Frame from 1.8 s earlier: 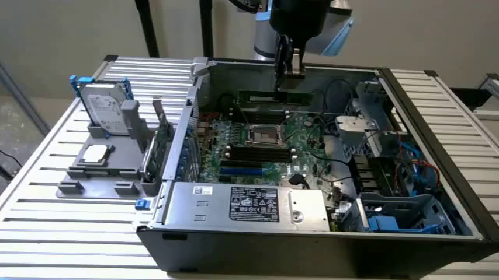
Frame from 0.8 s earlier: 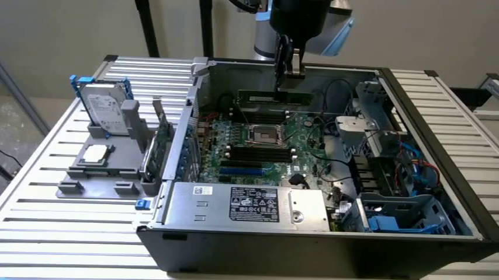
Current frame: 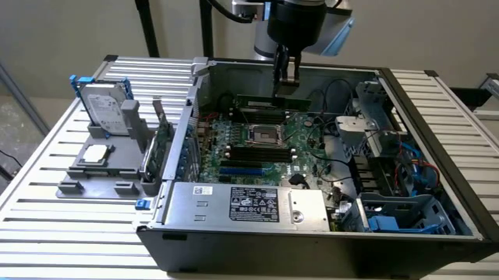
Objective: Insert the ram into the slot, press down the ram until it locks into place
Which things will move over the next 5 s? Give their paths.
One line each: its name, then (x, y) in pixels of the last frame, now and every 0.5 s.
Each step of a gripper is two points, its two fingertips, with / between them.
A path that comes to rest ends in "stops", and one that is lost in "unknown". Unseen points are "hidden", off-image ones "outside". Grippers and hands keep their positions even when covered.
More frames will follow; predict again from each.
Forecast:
green RAM stick: (273, 103) (271, 107) (269, 110) (267, 114) (266, 118) (265, 122) (265, 126) (265, 129) (265, 132) (264, 135) (264, 139)
gripper: (278, 98)/(278, 99) (274, 102)/(274, 103) (272, 105)/(272, 106) (270, 109)/(270, 110) (270, 113)/(270, 114) (269, 116)/(269, 118) (269, 120)/(269, 121) (269, 124)/(269, 125) (268, 127)/(268, 128) (268, 130)/(268, 131) (267, 134)/(267, 135)

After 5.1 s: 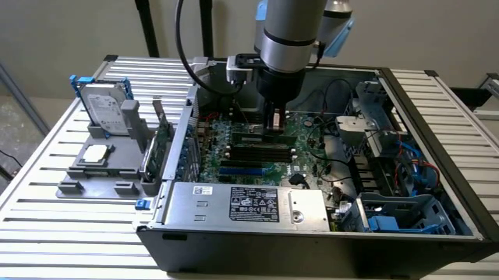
green RAM stick: (264, 140) (264, 143) (263, 146) (263, 149) (263, 149) (263, 149) stops
gripper: (267, 134)/(267, 135) (267, 137)/(267, 138) (266, 140)/(266, 142) (267, 143)/(267, 144) (266, 143)/(266, 144) (266, 144)/(266, 145) stops

